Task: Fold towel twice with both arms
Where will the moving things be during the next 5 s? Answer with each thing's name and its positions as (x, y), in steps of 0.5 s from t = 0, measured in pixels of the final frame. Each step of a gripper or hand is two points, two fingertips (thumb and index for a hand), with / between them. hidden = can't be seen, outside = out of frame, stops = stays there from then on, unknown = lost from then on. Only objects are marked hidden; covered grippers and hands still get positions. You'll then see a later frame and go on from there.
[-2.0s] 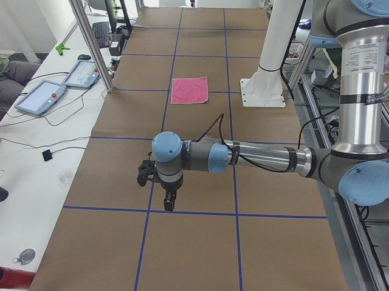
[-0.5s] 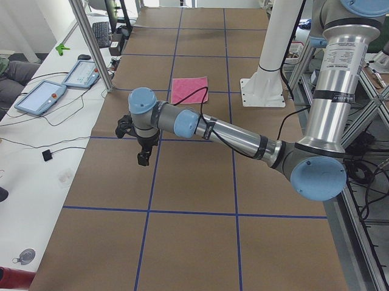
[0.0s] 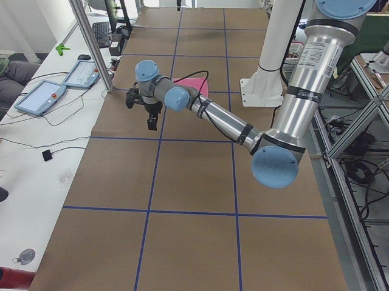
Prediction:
robot's left gripper: (156, 128)/(159, 113) (174, 109)/(173, 95) (188, 101)/(184, 87) (198, 98)/(194, 86) (200, 102)/(196, 90) (201, 103)/(198, 92) (202, 103)/(199, 91) (203, 103)/(200, 91) (206, 103)/(203, 91) (209, 102)/(206, 92) (208, 101)/(206, 94)
robot's right gripper: (180, 12)/(181, 8) (176, 22)/(179, 19) (178, 35)/(182, 33) (185, 45)/(188, 44) (189, 51)/(192, 50) stops

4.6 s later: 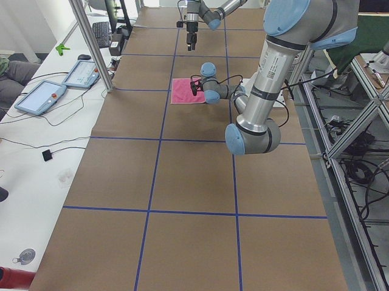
hand on the right: outside outside outside outside outside outside (2, 71)/(4, 77) (11, 36)/(16, 42) outside outside outside
robot's left gripper: (209, 102)/(206, 92) (208, 102)/(206, 95) (207, 102)/(205, 97) (205, 101)/(204, 99) (204, 96)/(204, 96) stops
robot's right gripper: (190, 51)/(193, 50) (190, 51)/(194, 50) (190, 51)/(194, 50) (190, 51)/(194, 50) (193, 54)/(197, 53) (200, 66)/(204, 64) (202, 72)/(206, 69) (201, 77)/(205, 73) (202, 79)/(205, 75) (203, 80)/(205, 77) (204, 79)/(204, 79)

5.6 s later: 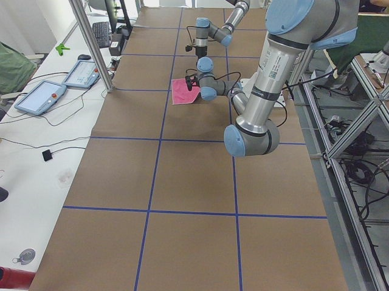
pink and grey towel: (188, 90) (186, 90) (184, 90) (182, 90) stops
robot's left gripper: (202, 92)/(202, 92) (194, 93)/(194, 93) (190, 95)/(189, 95) (185, 94)/(185, 94) (182, 96)/(182, 96) (182, 98)/(182, 97) (182, 99)/(182, 99) (182, 100)/(182, 100) (181, 100)/(181, 100) (181, 100)/(181, 100) (182, 104)/(178, 96)
robot's right gripper: (200, 75)/(200, 75) (193, 71)/(193, 71) (184, 74)/(184, 74) (180, 73)/(180, 73) (179, 73)/(179, 73) (178, 74)/(178, 74) (177, 76)/(177, 76) (177, 76)/(177, 76) (177, 76)/(177, 76) (177, 76)/(178, 75) (175, 76)/(180, 73)

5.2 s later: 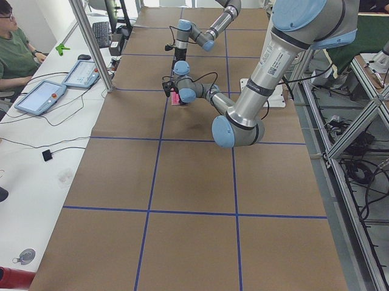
hand on the left: (32, 78)/(35, 79) (30, 78)/(33, 80) (29, 79)/(32, 81) (28, 80)/(31, 82) (29, 80)/(32, 81) (31, 77)/(34, 79) (32, 75)/(35, 77) (41, 66)/(44, 67) (51, 53)/(55, 55) (56, 48)/(60, 50) (56, 47)/(60, 50)
robot's left gripper: (182, 104)/(178, 94) (181, 101)/(177, 91) (181, 100)/(176, 89) (180, 99)/(175, 88) (180, 99)/(175, 88) (177, 99)/(173, 87) (171, 99)/(167, 88) (165, 99)/(160, 88) (153, 95)/(148, 83) (147, 96)/(142, 83) (145, 97)/(141, 84)
robot's right gripper: (174, 75)/(180, 72) (173, 73)/(179, 70) (171, 70)/(177, 67) (170, 66)/(176, 63) (170, 65)/(175, 62) (170, 65)/(175, 62) (170, 64)/(175, 61) (170, 63)/(175, 60) (172, 64)/(178, 62) (177, 72)/(183, 70) (176, 76)/(183, 73)

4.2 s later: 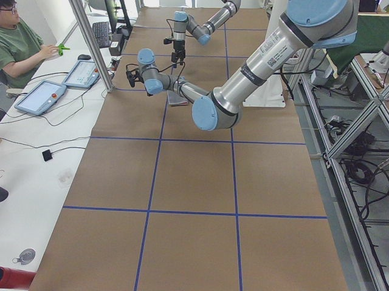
pink and grey towel: (178, 91) (178, 91) (178, 91) (178, 91) (178, 91) (178, 91) (178, 89) (178, 86) (184, 88) (191, 91) (194, 92)
green-handled reacher stick: (70, 35) (70, 33) (65, 30) (52, 23) (34, 19) (11, 18) (5, 21) (2, 25) (2, 30) (1, 34) (2, 34)
hand on the left: (56, 48)/(60, 50) (56, 48)/(60, 50) (54, 46)/(58, 49) (47, 43)/(51, 46) (36, 37)/(42, 40) (23, 28)/(30, 32) (13, 26)/(19, 30) (4, 26)/(9, 29) (2, 30)/(7, 33) (1, 35)/(6, 37) (2, 34)/(7, 37)
robot's left gripper: (149, 95)/(144, 82) (146, 97)/(141, 84) (145, 98)/(141, 85) (145, 98)/(141, 85) (145, 98)/(140, 85) (145, 98)/(140, 86) (144, 99)/(140, 86) stops
robot's right gripper: (175, 68)/(181, 66) (176, 74)/(183, 71) (177, 78)/(183, 74) (179, 80)/(185, 76) (181, 81)/(185, 79) (182, 79)/(182, 79) (179, 77)/(180, 77) (178, 70)/(178, 70) (201, 72)/(201, 72) (211, 81)/(211, 81) (208, 86)/(208, 86)

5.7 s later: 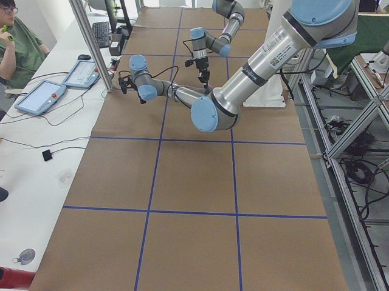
pink and grey towel: (194, 93) (194, 93) (193, 93) (190, 93) (187, 93) (185, 93) (182, 93) stops
green-handled reacher stick: (4, 32) (6, 32) (8, 32) (10, 32) (12, 32) (15, 29) (19, 26) (23, 24) (31, 28) (38, 37) (43, 44)
hand on the left: (3, 30)/(11, 36) (4, 30)/(13, 36) (6, 31)/(15, 36) (8, 31)/(17, 37) (10, 31)/(19, 37) (15, 33)/(23, 38) (21, 35)/(28, 41) (27, 38)/(33, 43) (30, 42)/(35, 46) (33, 45)/(38, 49) (34, 46)/(39, 50)
robot's right gripper: (206, 89)/(206, 89) (205, 89)/(205, 89) (198, 87)/(198, 86) (190, 85)/(190, 85) (186, 84)/(186, 84) (181, 82)/(181, 82) (175, 80)/(175, 80) (170, 83)/(170, 83) (168, 85)/(168, 85) (167, 85)/(169, 84) (161, 80)/(169, 78)

